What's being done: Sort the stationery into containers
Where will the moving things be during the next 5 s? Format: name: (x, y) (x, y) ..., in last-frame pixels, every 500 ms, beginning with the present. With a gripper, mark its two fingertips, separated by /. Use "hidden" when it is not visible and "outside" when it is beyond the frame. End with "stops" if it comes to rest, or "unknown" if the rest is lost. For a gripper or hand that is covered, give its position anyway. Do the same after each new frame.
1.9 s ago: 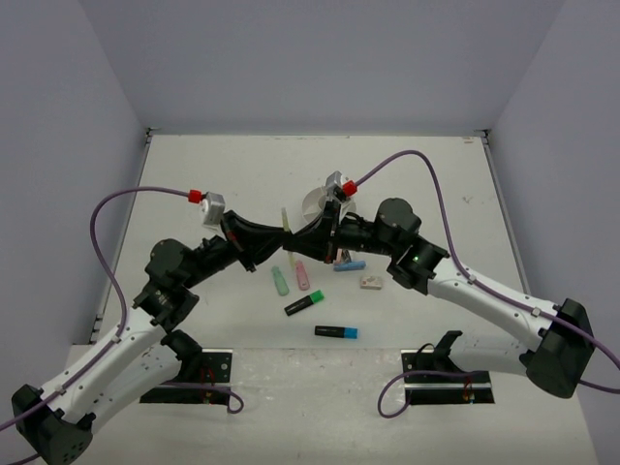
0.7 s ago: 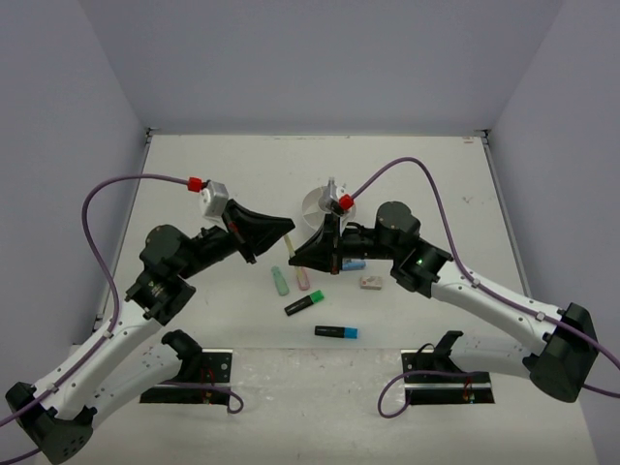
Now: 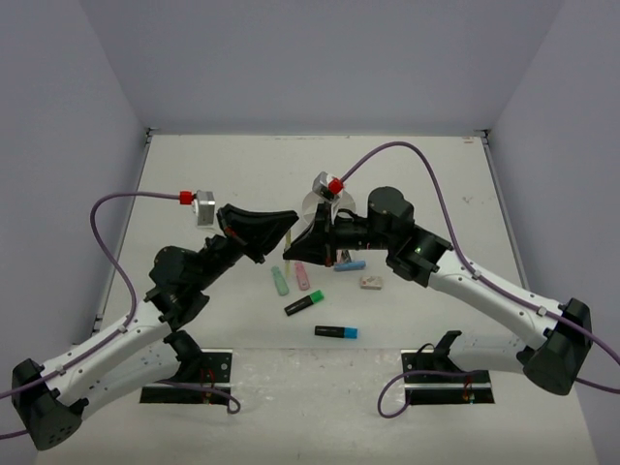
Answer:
yellow pen: (288, 250) (290, 248) (303, 216) (332, 179) (344, 170) (342, 172) (332, 184) (325, 192) stops
robot's left gripper: (300, 218)/(300, 218) (296, 217)/(296, 217) (291, 201)/(310, 213) (219, 194)/(256, 192) (203, 235)/(241, 237) (208, 242)/(246, 245) (210, 244)/(247, 247) (212, 244)/(249, 248) (206, 250)/(244, 249) stops
robot's right gripper: (285, 248)/(285, 247) (289, 251)/(289, 251) (288, 232)/(289, 231) (338, 167)/(339, 167) (342, 169)/(343, 169) (344, 168)/(344, 168) (331, 184)/(332, 183) (325, 192)/(342, 186) (350, 224)/(367, 219) (300, 271)/(316, 264) (297, 276)/(309, 270)

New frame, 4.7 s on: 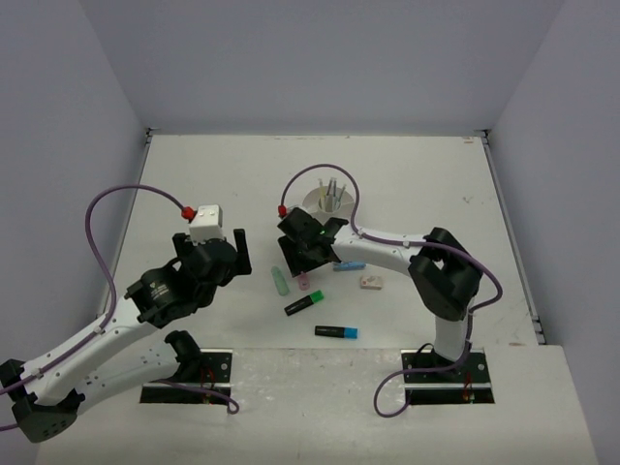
pink correction tape: (301, 275) (306, 271) (308, 265) (304, 249) (306, 220) (302, 184) (308, 190) (309, 202) (310, 205) stops
robot's left gripper: (205, 252)/(243, 249) (205, 252)/(243, 250) (230, 244)/(263, 242) (290, 229)/(302, 230) (304, 210)/(305, 210) (301, 163)/(302, 163) (316, 172)/(317, 172) (314, 185)/(315, 186) (303, 185)/(323, 192) (235, 184)/(271, 177) (198, 221)/(235, 213)
robot's right gripper: (295, 271)/(310, 265) (301, 278)/(308, 274) (307, 263)/(311, 259) (301, 247)/(305, 242) (298, 250)/(324, 226) (342, 234)/(376, 225) (352, 243)/(386, 234) (349, 244)/(383, 235) (344, 246)/(377, 236) (297, 266)/(328, 254) (277, 289)/(293, 281)

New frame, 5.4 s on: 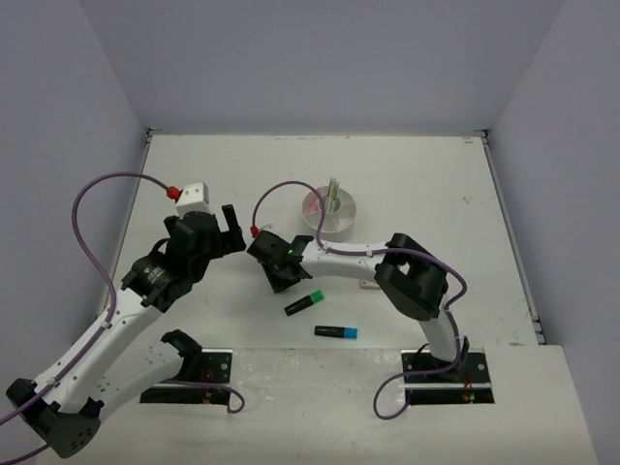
green correction tape: hidden (287, 251) (294, 249) (295, 242) (313, 199) (314, 202) (312, 208) stops
robot's left gripper: (202, 236)/(239, 229) (246, 231)/(272, 229) (280, 231)/(295, 232) (300, 231)/(301, 231) (319, 181)/(320, 182) (317, 185)/(323, 188) (287, 181)/(316, 191) (227, 197)/(264, 198) (221, 220)/(256, 224) (223, 221)/(258, 226) (238, 225)/(270, 233)
robot's right gripper: (279, 287)/(285, 283) (287, 261)/(294, 257) (291, 255)/(298, 251) (287, 255)/(310, 244) (358, 235)/(392, 233) (363, 241)/(398, 239) (350, 249)/(384, 245) (347, 260)/(365, 255) (342, 268)/(355, 257) (351, 273)/(355, 268) (338, 264)/(340, 262)

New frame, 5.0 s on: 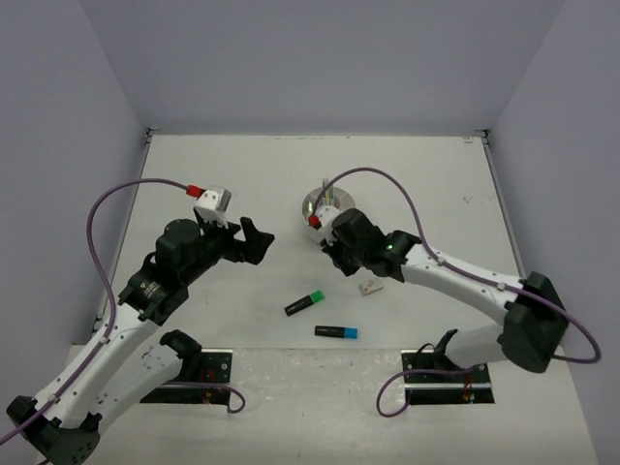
blue correction tape: hidden (318, 274) (320, 276) (319, 266) (313, 206) (306, 204) (308, 208) (311, 216) (313, 219) stops
robot's left gripper: (242, 226)/(273, 235) (300, 241)/(303, 262) (317, 258)/(317, 261) (322, 256)/(322, 257) (315, 171)/(316, 171) (312, 188)/(313, 188) (314, 191)/(316, 192) (300, 195)/(316, 198) (250, 195)/(284, 198) (231, 227)/(265, 232) (231, 239)/(263, 245)
robot's right gripper: (336, 262)/(339, 260) (316, 278)/(315, 275) (315, 280)/(315, 277) (314, 273)/(314, 270) (347, 235)/(376, 225) (364, 231)/(397, 226) (362, 233)/(394, 228) (359, 239)/(391, 235) (364, 262)/(396, 268) (365, 274)/(393, 290) (354, 281)/(371, 294)

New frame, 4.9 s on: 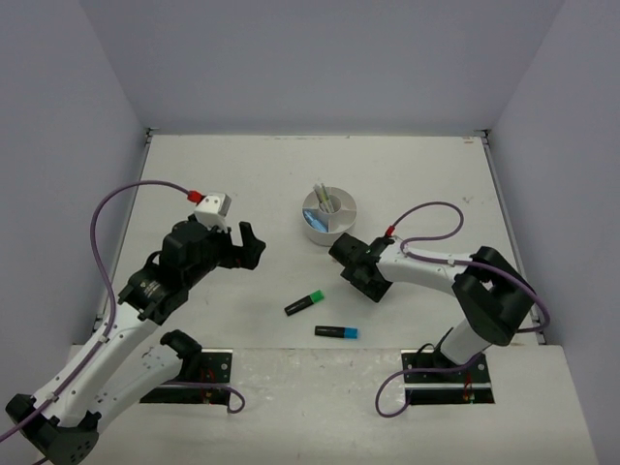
small white eraser: hidden hidden hidden hidden (329, 251) (319, 225) (306, 195) (300, 180) (308, 189) (313, 188) (314, 199)
robot's left gripper: (230, 237)/(263, 243) (233, 240)/(265, 247) (235, 241)/(267, 249) (256, 247)/(283, 254) (309, 248)/(323, 255) (331, 248)/(332, 248) (293, 182)/(294, 182) (304, 179)/(305, 179) (311, 186)/(312, 187) (319, 184)/(320, 185) (318, 186)/(325, 189)
robot's right gripper: (354, 279)/(373, 293) (356, 279)/(373, 294) (366, 283)/(374, 290) (355, 272)/(363, 272) (328, 259)/(335, 255) (325, 261)/(332, 256) (340, 256)/(374, 244) (355, 249)/(391, 240) stops

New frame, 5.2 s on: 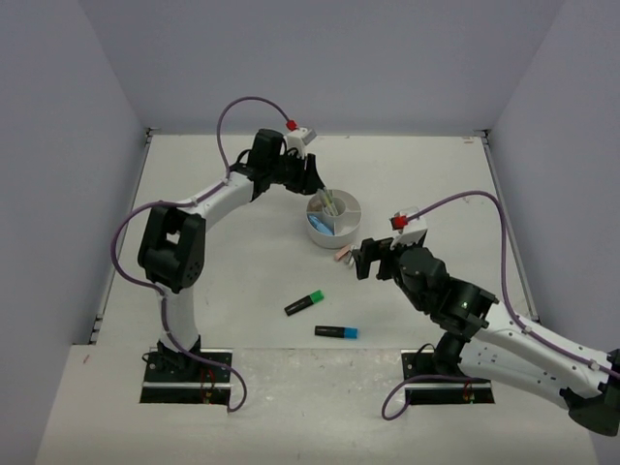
pink mini stapler: (346, 255) (346, 255) hidden hidden hidden hidden hidden hidden hidden (324, 263) (328, 261)
robot's left gripper: (316, 186)/(325, 189) (264, 175)/(294, 174) (241, 214)/(272, 213) (245, 230)/(275, 233) (250, 233)/(280, 238) (253, 234)/(282, 240) (253, 235)/(283, 240) (261, 234)/(289, 240) (289, 226)/(309, 239) (323, 239)/(330, 245) (331, 243)/(337, 248)
robot's right gripper: (354, 250)/(390, 241) (346, 264)/(379, 257) (343, 254)/(371, 259) (337, 250)/(362, 259) (341, 252)/(364, 261) (353, 259)/(380, 269) (358, 257)/(375, 264) (361, 257)/(372, 258) (333, 257)/(342, 250) (321, 270)/(327, 259) (326, 266)/(333, 255)

